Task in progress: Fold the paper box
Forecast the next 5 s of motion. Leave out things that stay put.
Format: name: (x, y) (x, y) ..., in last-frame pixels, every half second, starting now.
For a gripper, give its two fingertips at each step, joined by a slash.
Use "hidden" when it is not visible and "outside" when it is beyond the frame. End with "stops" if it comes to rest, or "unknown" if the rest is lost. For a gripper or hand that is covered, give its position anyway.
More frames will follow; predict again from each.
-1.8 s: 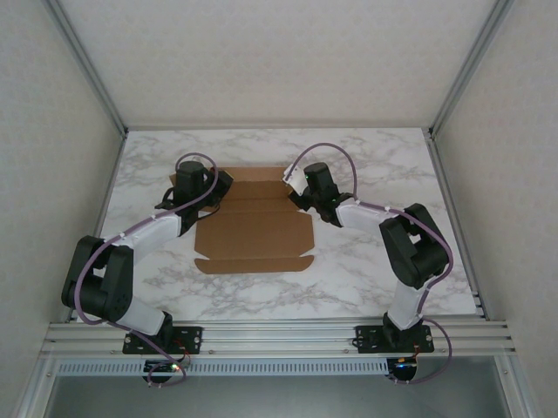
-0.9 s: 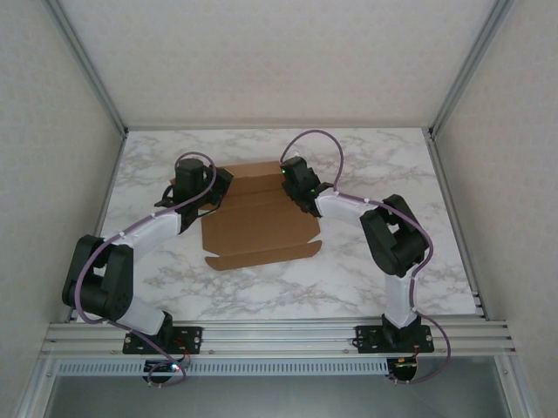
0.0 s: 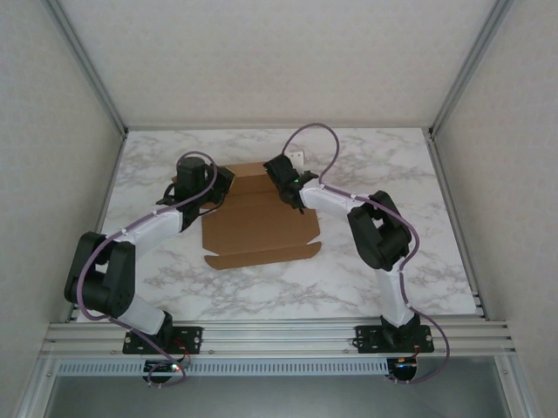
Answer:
brown cardboard box: (252, 213) (251, 214) (251, 214) (254, 215) (259, 215) (264, 217) (270, 223) stops
robot's left gripper: (233, 176)/(233, 175) (234, 177)/(234, 177) (235, 177)/(235, 177) (235, 176)/(235, 176) (235, 179)/(236, 175) (225, 194)/(234, 182) (205, 178)/(219, 170) (217, 182)/(228, 176) (225, 189)/(232, 185) (230, 184)/(231, 182) (227, 186)/(232, 179)
robot's right gripper: (300, 178)/(304, 178) (294, 185)/(318, 180) (297, 188)/(316, 182) (295, 191)/(305, 188) (303, 184)/(304, 184) (311, 186)/(312, 186) (319, 194)/(320, 194) stops

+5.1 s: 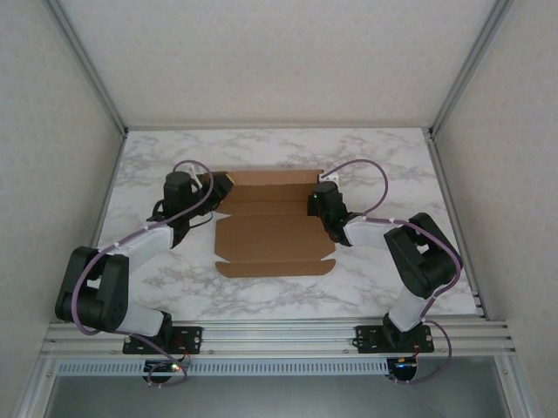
brown cardboard box: (269, 222) (267, 219) (265, 216) (264, 213) stops
robot's left gripper: (227, 188)/(232, 181) (231, 180)/(236, 173) (230, 175)/(234, 169) (234, 168)/(235, 166) (218, 185)/(225, 179) (216, 206)/(226, 200) (215, 196)/(228, 190) (211, 197)/(225, 191) (221, 195)/(234, 190) (229, 196)/(242, 192) (230, 196)/(243, 194)

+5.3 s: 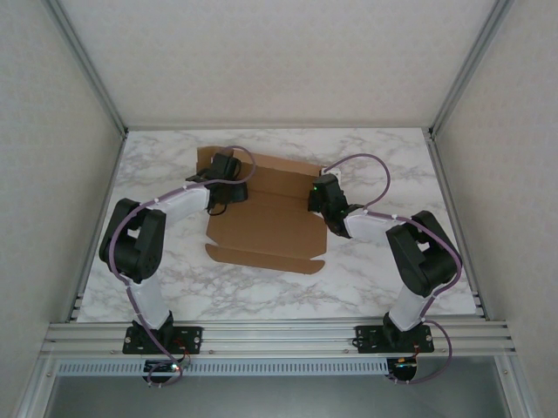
robot's left gripper: (228, 193)/(241, 191) (225, 193)/(239, 192) (231, 194)/(244, 193) (235, 198)/(248, 197) (223, 211)/(236, 208) (188, 176)/(201, 169) (172, 166)/(182, 157) (172, 163)/(182, 154) (181, 197)/(194, 193) (186, 177)/(203, 178) (199, 178)/(204, 178)

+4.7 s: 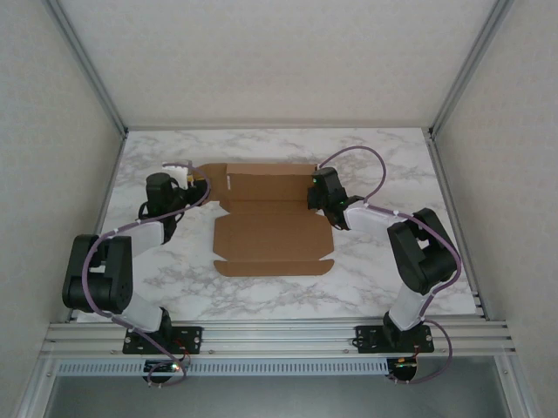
robot's left gripper: (191, 179)/(205, 180) (202, 178)/(205, 178) (211, 176)/(214, 176) (194, 177)/(206, 173) (184, 144)/(204, 145) (190, 165)/(203, 163) (209, 173)/(215, 168) (224, 173)/(232, 171) (220, 192)/(232, 189) (183, 172)/(199, 168) (178, 168)/(189, 160)

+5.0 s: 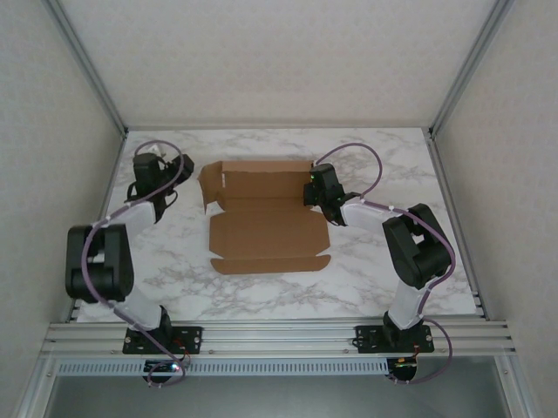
robot's left gripper: (177, 167)/(188, 160) (203, 189)/(216, 183) (203, 194)/(218, 188) (204, 198)/(220, 194) (208, 195)/(220, 196) (195, 182)/(205, 184) (181, 189)/(190, 188) (190, 187)/(201, 187) (206, 181)/(217, 184) (213, 175)/(224, 180) (219, 172)/(230, 177)

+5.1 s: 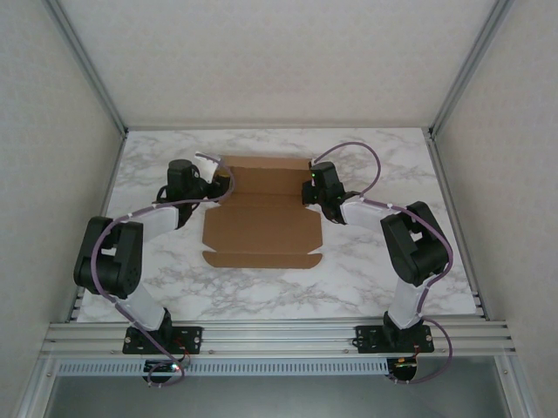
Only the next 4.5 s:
robot's left gripper: (219, 173)/(228, 177) (218, 173)/(222, 175) (216, 174)/(218, 174) (215, 174)/(220, 174) (211, 183)/(224, 183) (212, 192)/(224, 191) (205, 181)/(215, 180) (212, 161)/(225, 159) (224, 174)/(232, 172) (209, 177)/(220, 176)
robot's right gripper: (309, 187)/(310, 187) (309, 187)/(310, 187) (309, 188)/(309, 188) (309, 191)/(310, 191) (314, 191)/(315, 191) (318, 188)/(319, 188) (319, 194)/(319, 194) stops

